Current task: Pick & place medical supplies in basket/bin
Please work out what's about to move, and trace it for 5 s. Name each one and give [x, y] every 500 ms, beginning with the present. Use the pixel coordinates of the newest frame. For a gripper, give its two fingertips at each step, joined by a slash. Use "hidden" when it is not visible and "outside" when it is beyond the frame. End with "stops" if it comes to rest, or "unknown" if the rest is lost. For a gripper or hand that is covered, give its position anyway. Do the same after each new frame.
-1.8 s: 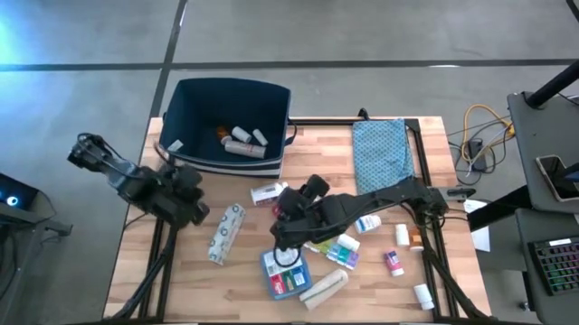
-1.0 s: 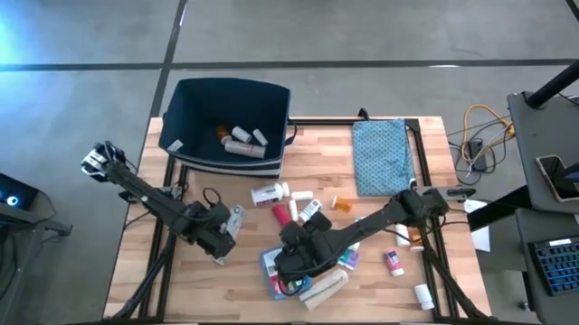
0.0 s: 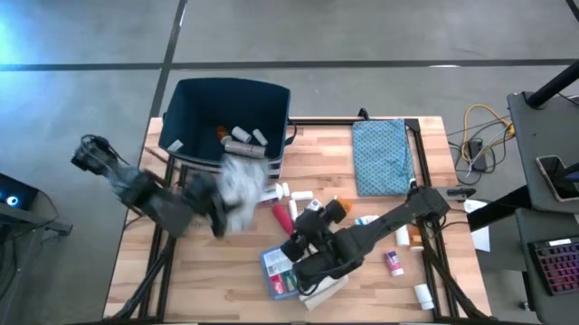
patterned white package: [241, 191] [240, 132] [240, 149] [235, 157] stops
large white medicine bottle: [270, 193] [270, 193] [270, 193] [270, 193] [270, 194] [270, 194] [267, 170] [264, 139] [261, 108] [222, 147] [209, 150]
robot's left gripper: [241, 193]/[245, 201] [215, 96]/[233, 109] [207, 147]/[213, 162] [220, 202]/[228, 215] [229, 210]/[237, 220] [234, 201]/[245, 209] [240, 201]/[251, 209] [242, 202]/[254, 211] [232, 183]/[245, 195] [235, 192]/[248, 204] [273, 215]/[266, 236]
robot's right gripper: [293, 218]/[305, 208] [293, 213]/[304, 204] [295, 223]/[301, 210] [290, 202]/[290, 189] [281, 195]/[282, 179] [284, 197]/[282, 177] [284, 201]/[282, 184] [282, 195]/[281, 182] [269, 127]/[277, 113] [258, 136]/[262, 126] [314, 168]/[320, 148]

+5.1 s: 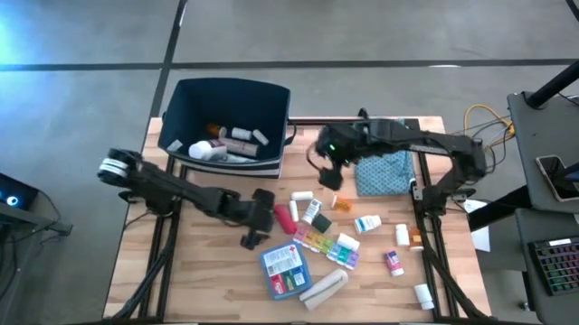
large white medicine bottle: [207, 150] [195, 152] [214, 136] [207, 143] stops
red bandage roll: [284, 219] [284, 219] [289, 178] [244, 122] [229, 125] stops
white bottle with printed label: [311, 211] [311, 211] [311, 211] [311, 211] hidden hidden [270, 160] [258, 148] [261, 152] stops
small white gauze roll: [293, 210] hidden [291, 210] [291, 210] [291, 210] [290, 210] [290, 210] [291, 210] hidden hidden [285, 189]
robot's left gripper: [279, 215]/[272, 235] [281, 214]/[276, 225] [286, 179]/[285, 183] [230, 105]/[236, 113] [219, 103]/[232, 120] [210, 153]/[218, 167] [215, 180]/[224, 194] [258, 208]/[261, 222] [295, 202]/[286, 220] [299, 201]/[289, 211] [285, 200]/[285, 202]
robot's right gripper: [321, 174]/[328, 154] [333, 190]/[343, 174] [330, 180]/[337, 160] [323, 205]/[319, 185] [318, 213]/[306, 197] [309, 216]/[304, 207] [272, 164]/[273, 155] [257, 139]/[262, 124] [316, 139]/[321, 114] [336, 145]/[343, 121] [334, 172]/[337, 151]

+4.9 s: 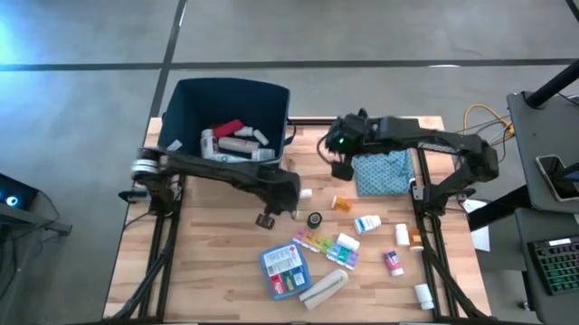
white bottle with printed label: [263, 154] [263, 154] [263, 154] [263, 154] [266, 153] [276, 148] stops
small white gauze roll: [295, 209] [246, 111] [257, 131] [256, 138] [257, 137] [263, 133] [264, 133] [264, 133] [264, 133] [264, 133] hidden
small white gauze roll: [301, 194] [301, 194] hidden hidden [275, 126] hidden hidden hidden hidden hidden hidden
navy fabric basket: [226, 126] [226, 126] [226, 126] [226, 126] [229, 126] [242, 126] stops
robot's left gripper: [286, 206]/[285, 208] [242, 111]/[245, 115] [221, 90]/[232, 103] [184, 113]/[194, 123] [216, 175]/[220, 183] [256, 186]/[258, 199] [274, 175]/[281, 190] [309, 204]/[314, 219] [317, 215]/[323, 228] [319, 214]/[319, 218] [297, 127]/[297, 128]
robot's right gripper: [331, 163]/[337, 140] [308, 192]/[307, 171] [303, 206]/[303, 187] [297, 187]/[297, 185] [267, 127]/[269, 124] [270, 133]/[278, 116] [334, 118]/[348, 98] [362, 140]/[378, 123] [363, 147]/[378, 130] [362, 144]/[376, 128] [361, 142]/[375, 127]

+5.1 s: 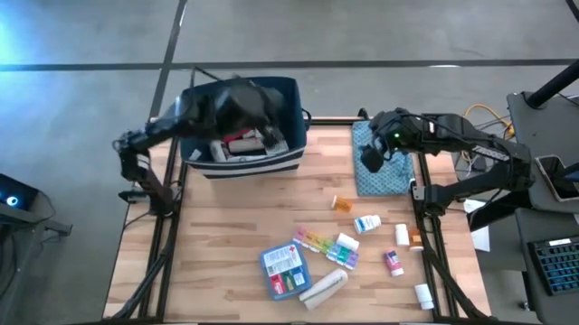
dark green tape roll: hidden hidden [226, 100] [257, 150] stops
orange pill bottle: [342, 204] [342, 204] [342, 204] [342, 204] [342, 204] [342, 204] [342, 204] hidden [270, 119] [239, 141] [233, 145]
robot's left gripper: [275, 107]/[276, 109] [235, 114]/[243, 123] [216, 112]/[222, 124] [211, 102]/[219, 113] [196, 112]/[203, 122] [196, 113]/[202, 123] [197, 116]/[204, 126] [186, 129]/[193, 139] [178, 151]/[184, 159] [199, 171]/[200, 179] [208, 181]/[208, 190]
robot's right gripper: [358, 148]/[370, 133] [350, 187]/[358, 167] [343, 184]/[353, 165] [340, 186]/[349, 167] [343, 210]/[347, 192] [338, 212]/[342, 195] [334, 205]/[339, 193] [301, 166]/[304, 159] [264, 99]/[270, 94] [328, 160]/[340, 144] [371, 224]/[371, 204]

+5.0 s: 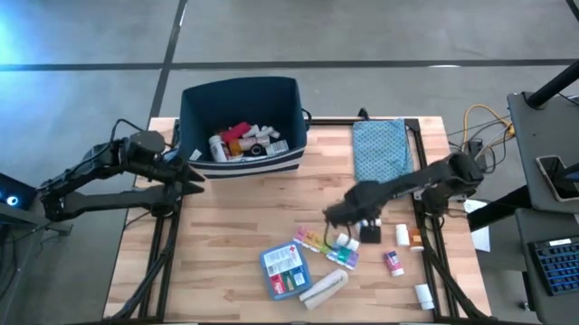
patterned white package: [244, 160] [244, 160] [244, 160] [244, 160] [246, 161] [256, 163] [263, 164] stops
large white medicine bottle: [217, 149] [217, 149] [217, 149] [217, 149] [219, 150] [226, 154] [232, 157] stops
white bottle with printed label: [277, 148] [277, 148] [277, 148] [277, 148] [277, 148] [284, 149] [289, 150] stops
dark green tape roll: [257, 150] [257, 150] [257, 150] [257, 150] [257, 150] [264, 152] [269, 153] stops
orange pill bottle: [233, 145] [233, 145] [233, 145] [233, 145] [233, 146] [241, 149] [246, 152] stops
white bottle with blue label: [367, 223] [367, 223] hidden [283, 112] [271, 129] [284, 132] [295, 131] stops
navy fabric basket: [242, 127] [242, 127] [242, 127] [242, 127] [243, 127] [252, 129] [258, 131] stops
robot's left gripper: [208, 181]/[208, 190] [208, 182]/[209, 189] [208, 179]/[210, 187] [208, 179]/[210, 187] [209, 180]/[211, 188] [224, 196]/[225, 203] [232, 202]/[237, 213] [236, 258]/[247, 264] [258, 278]/[266, 279] [267, 277]/[276, 277] [270, 274]/[278, 276]
robot's right gripper: [371, 224]/[371, 204] [367, 235]/[364, 217] [357, 227]/[357, 215] [284, 132]/[294, 118] [275, 128]/[285, 118] [316, 179]/[325, 162] [324, 217]/[331, 196] [305, 263]/[313, 249] [300, 264]/[311, 257] [294, 273]/[305, 266] [291, 272]/[300, 262]

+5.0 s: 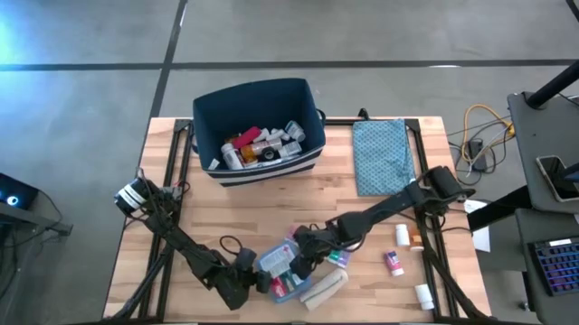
blue first aid kit: [284, 271] [301, 245] [315, 224] [315, 223] [310, 222] [302, 224] [295, 222] [299, 224] [296, 228] [299, 228] [302, 228]
rainbow pill organizer: [318, 246] [339, 237] [356, 230] stops
small plain white bottle: hidden hidden [375, 230] [390, 230] stops
robot's left gripper: [270, 274]/[278, 276] [270, 262]/[278, 265] [276, 255]/[284, 257] [285, 249]/[293, 253] [287, 236]/[295, 242] [287, 234]/[295, 239] [288, 232]/[296, 237] [287, 233]/[295, 239] [286, 233]/[294, 239] [286, 235]/[293, 241] [275, 241]/[282, 248]
robot's right gripper: [291, 272]/[300, 262] [282, 271]/[290, 259] [310, 246]/[320, 232] [328, 225]/[339, 217] [325, 224]/[335, 221] [309, 226]/[317, 221] [290, 226]/[296, 217] [301, 216]/[309, 204] [296, 233]/[305, 220] [291, 232]/[304, 217] [295, 238]/[308, 224]

